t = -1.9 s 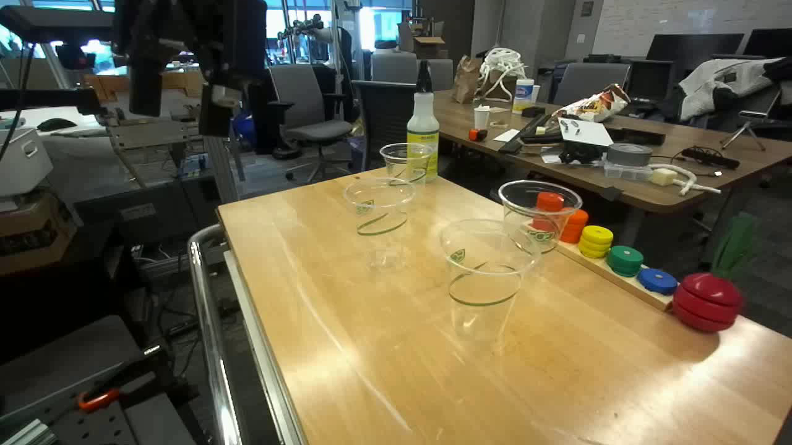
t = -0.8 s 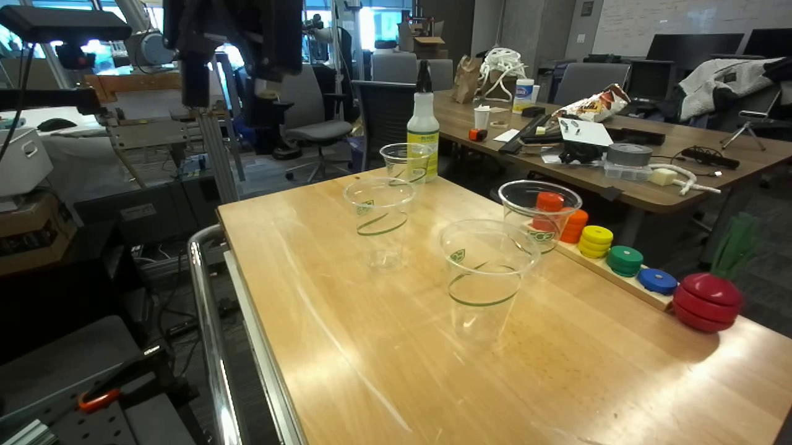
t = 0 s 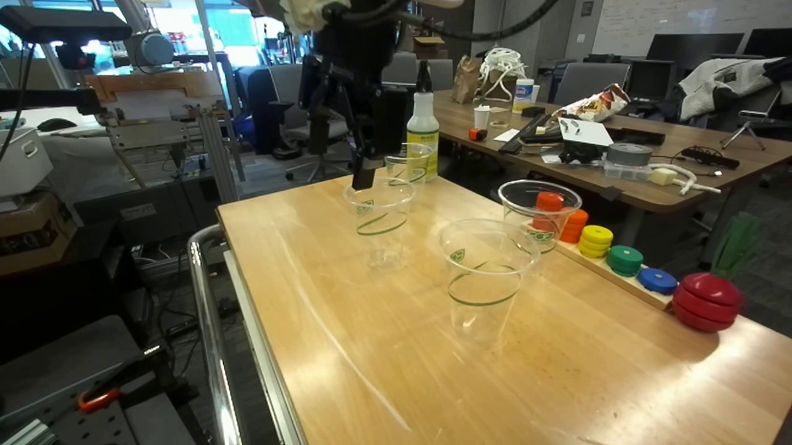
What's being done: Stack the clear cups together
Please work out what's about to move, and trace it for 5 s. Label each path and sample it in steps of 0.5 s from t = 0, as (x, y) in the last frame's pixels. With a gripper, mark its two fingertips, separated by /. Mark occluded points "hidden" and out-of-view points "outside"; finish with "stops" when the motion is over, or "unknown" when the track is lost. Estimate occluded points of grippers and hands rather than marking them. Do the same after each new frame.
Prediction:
clear plastic cup with green stripe: (382, 222) (382, 222) (382, 222) (381, 220) (382, 174) (383, 126) (384, 77) (394, 81) (413, 106) (422, 127) (417, 134)
gripper: (361, 188)/(319, 157) (392, 219)/(357, 186) (405, 239)/(379, 209) (390, 223)/(383, 213) (391, 217)/(390, 214) (388, 148)/(386, 145) (389, 58)/(388, 56) (403, 59)/(401, 57) (433, 94)/(431, 92) (440, 122)/(439, 120) (427, 124)/(426, 122)

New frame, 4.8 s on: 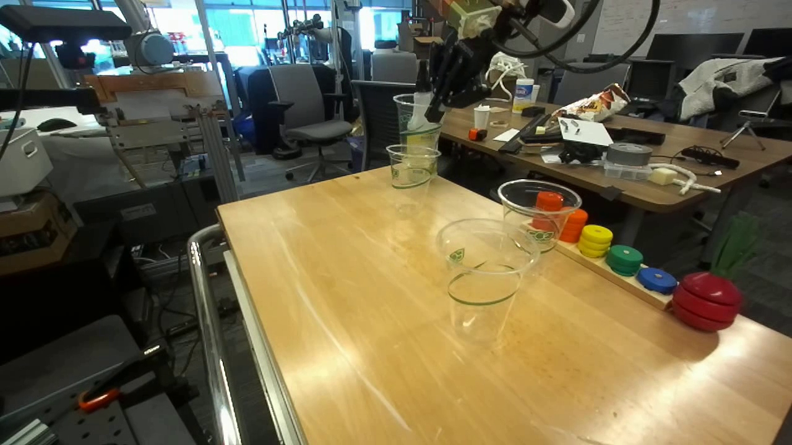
clear plastic cup with green stripe: (418, 132) (415, 138) (412, 149) (411, 172) (411, 177) (411, 177) (411, 177) (414, 180) (412, 166) (445, 147) (482, 128)
clear plastic cup with green stripe: (411, 179) (411, 181) (412, 182) (411, 182) (411, 182) (411, 182) (411, 182) (414, 184) (412, 169) (445, 151) (482, 133)
gripper: (433, 125)/(431, 123) (425, 130)/(424, 128) (426, 139)/(424, 137) (434, 148)/(417, 126) (446, 160)/(418, 128) (437, 171)/(411, 143) (429, 187)/(411, 168) (424, 181)/(420, 177) (418, 165)/(417, 162) (440, 101)/(439, 97) (491, 73)/(490, 68)

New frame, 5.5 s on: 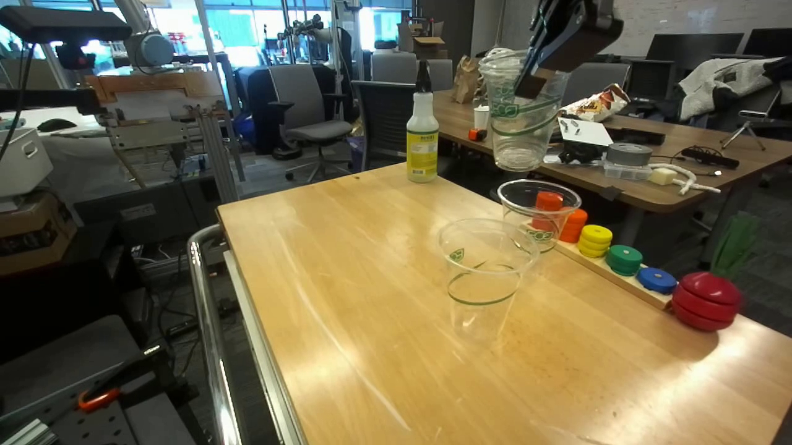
clear plastic cup with green stripe: (522, 108) (550, 123) (544, 132) (538, 158) (530, 201) (527, 224) (527, 224) (527, 224) (526, 224) (518, 223) (500, 218)
clear plastic cup with green stripe: (522, 114) (549, 129) (543, 138) (536, 165) (529, 206) (526, 229) (526, 229) (526, 229) (525, 229) (518, 228) (500, 222)
clear plastic cup with green stripe: (533, 230) (533, 230) (533, 230) (529, 231) (526, 233) (526, 234) (526, 234) (526, 234) (525, 234) (518, 233) (500, 227)
gripper: (525, 101)/(524, 97) (556, 117)/(555, 113) (551, 129)/(551, 124) (540, 154)/(540, 150) (546, 179)/(542, 163) (558, 195)/(541, 151) (561, 204)/(537, 157) (559, 225)/(534, 179) (543, 245)/(526, 208) (519, 232)/(516, 222) (506, 223)/(504, 218)

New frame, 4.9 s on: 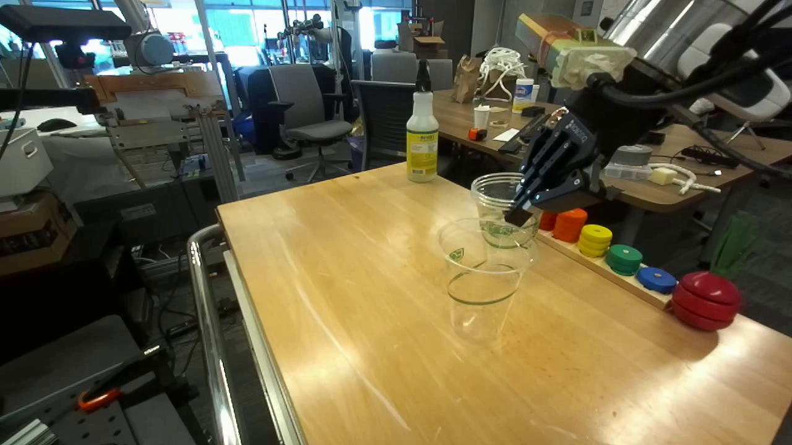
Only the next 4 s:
clear plastic cup with green stripe: (505, 221) (477, 150) (469, 135) (473, 157) (478, 179) (474, 202) (472, 233) (474, 271) (476, 272)
clear plastic cup with green stripe: (505, 226) (477, 155) (469, 140) (473, 163) (478, 185) (474, 209) (472, 238) (473, 276) (475, 277)
clear plastic cup with green stripe: (505, 231) (477, 160) (469, 145) (473, 168) (478, 192) (474, 215) (472, 244) (473, 281) (475, 282)
gripper: (512, 228)/(510, 223) (482, 156)/(481, 151) (425, 76)/(424, 71) (424, 110)/(424, 104) (467, 179)/(467, 171) (464, 211)/(464, 203) (459, 235)/(461, 211) (481, 257)/(478, 190) (416, 129)/(389, 91)

